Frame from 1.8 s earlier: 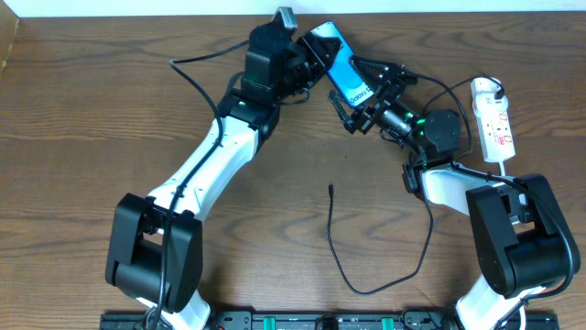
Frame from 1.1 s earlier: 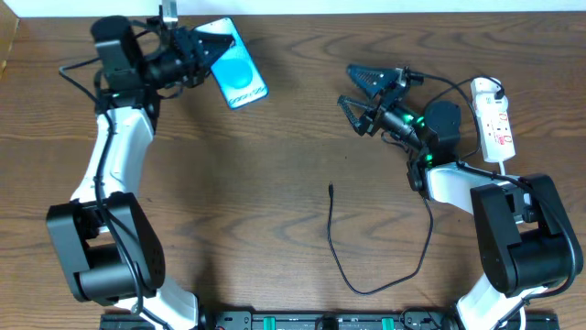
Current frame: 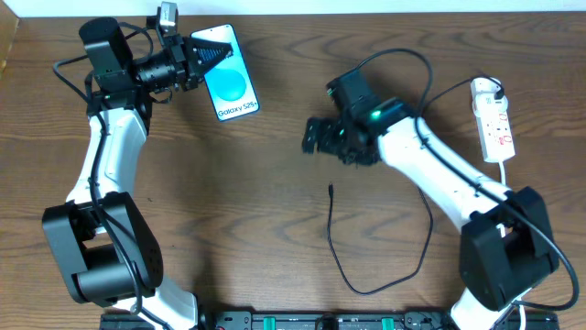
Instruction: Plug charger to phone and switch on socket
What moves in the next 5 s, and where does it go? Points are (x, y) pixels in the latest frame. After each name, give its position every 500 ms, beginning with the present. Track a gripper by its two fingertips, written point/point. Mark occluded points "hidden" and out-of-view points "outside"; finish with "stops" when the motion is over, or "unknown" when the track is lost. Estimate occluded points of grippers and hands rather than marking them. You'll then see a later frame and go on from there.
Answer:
blue-screen Galaxy phone: (226, 72) (226, 72) (226, 72) (226, 72) (226, 72) (227, 71) (230, 62) (234, 45) (246, 41) stops
black charging cable: (403, 197) (403, 197) (403, 197) (403, 197) (399, 189) (388, 177) (373, 165) (368, 157) stops
robot's left gripper: (229, 49)/(230, 48) (229, 49)/(230, 48) (229, 49)/(230, 48) (229, 49)/(230, 48) (229, 49)/(230, 48) (230, 49)/(230, 48) (232, 33)/(233, 32) (226, 11)/(226, 10) (250, 12)/(250, 11) stops
robot's right gripper: (300, 147)/(342, 158) (303, 197)/(344, 203) (310, 200)/(338, 204) (319, 205)/(330, 206) (326, 201)/(326, 201) (304, 145)/(304, 145) (286, 137)/(286, 137) (282, 119)/(282, 119) (284, 110)/(284, 110) stops

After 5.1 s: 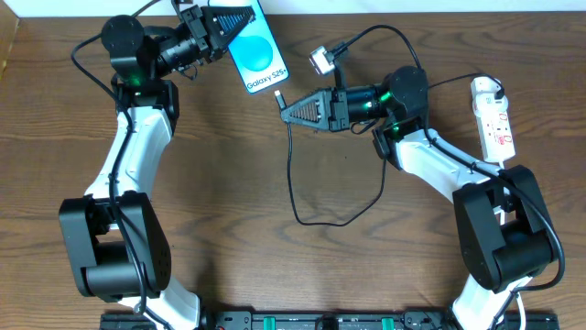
robot's left gripper: (251, 12)/(251, 12) (253, 13)/(253, 13) (255, 17)/(255, 16) (255, 17)/(255, 16) (255, 17)/(255, 16) (256, 19)/(256, 18) (253, 13)/(253, 13) (257, 15)/(258, 15) (263, 16)/(263, 16) stops

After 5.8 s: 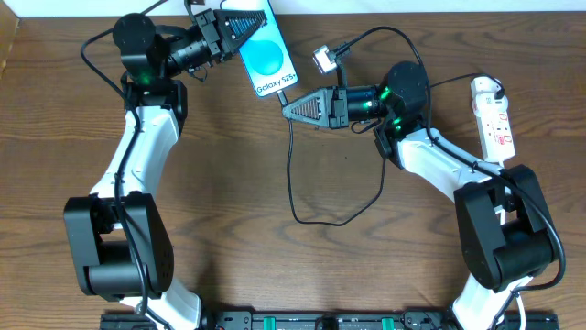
blue-screen Galaxy phone: (260, 47) (263, 51) (264, 54) (264, 57) (263, 69) (261, 86) (268, 102) (296, 128) (320, 147) (338, 157) (339, 158)
black charging cable: (366, 153) (364, 156) (363, 158) (365, 160) (368, 165) (371, 169) (376, 175) (388, 186) (398, 196) (407, 204) (408, 204)
robot's left gripper: (264, 17)/(264, 17) (270, 25)/(270, 25) (271, 28)/(271, 28) (269, 31)/(270, 31) (265, 47)/(266, 46) (262, 69)/(263, 69) (270, 80)/(271, 79) (302, 107)/(303, 106) (323, 131)/(324, 130) (349, 144)/(350, 144) (342, 142)/(343, 141)
robot's right gripper: (285, 107)/(285, 107) (290, 93)/(285, 94) (312, 74)/(317, 91) (329, 122)/(350, 147) (348, 149)/(379, 174) (363, 142)/(392, 165) (342, 113)/(355, 123) (343, 91)/(347, 98) (345, 84)/(346, 91) stops

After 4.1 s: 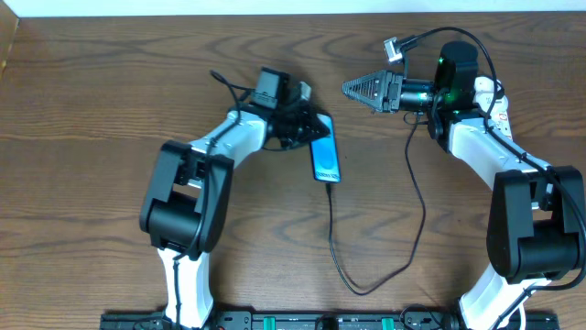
blue-screen Galaxy phone: (323, 148) (342, 159) (339, 158) (338, 159) (338, 159) (336, 158) (333, 157) (326, 154) (322, 152) (326, 154) (326, 154)
black charging cable: (399, 197) (408, 205) (408, 204) (408, 204) (407, 203) (406, 202) stops
robot's left gripper: (330, 134)/(331, 134) (347, 143)/(348, 143) (342, 143)/(343, 143) (342, 145)/(343, 144) (338, 146)/(349, 143) (330, 145)/(356, 137) (316, 142)/(345, 132) (301, 139)/(330, 126) (302, 140)/(332, 128) (307, 141)/(339, 131) (307, 140)/(339, 132)

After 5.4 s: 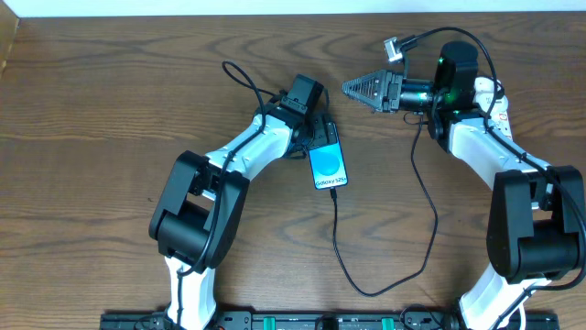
robot's left gripper: (297, 144)/(330, 136) (294, 119)/(331, 113) (252, 84)/(297, 78) (242, 91)/(289, 88) stops
robot's right gripper: (345, 84)/(346, 91) (345, 83)/(346, 91) (345, 83)/(346, 91) (345, 82)/(347, 89) (371, 49)/(371, 57) (400, 4)/(402, 29) (414, 33)/(429, 64) (519, 24)/(542, 61) (567, 82)/outside (504, 103)/(524, 123) (479, 99)/(504, 112)

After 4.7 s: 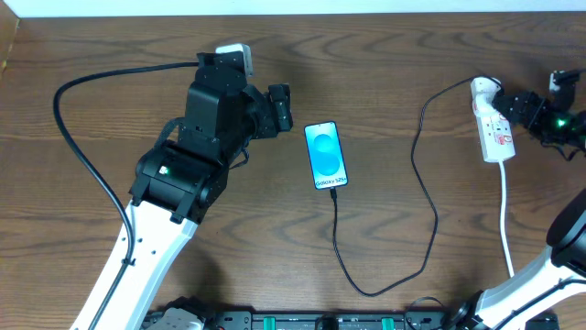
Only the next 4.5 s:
robot's right gripper: (492, 100)/(514, 115) (479, 98)/(507, 111) (484, 96)/(513, 110) (472, 98)/(498, 113) (471, 98)/(497, 114) (467, 98)/(494, 113) (464, 101)/(494, 115) (462, 103)/(492, 116) stops

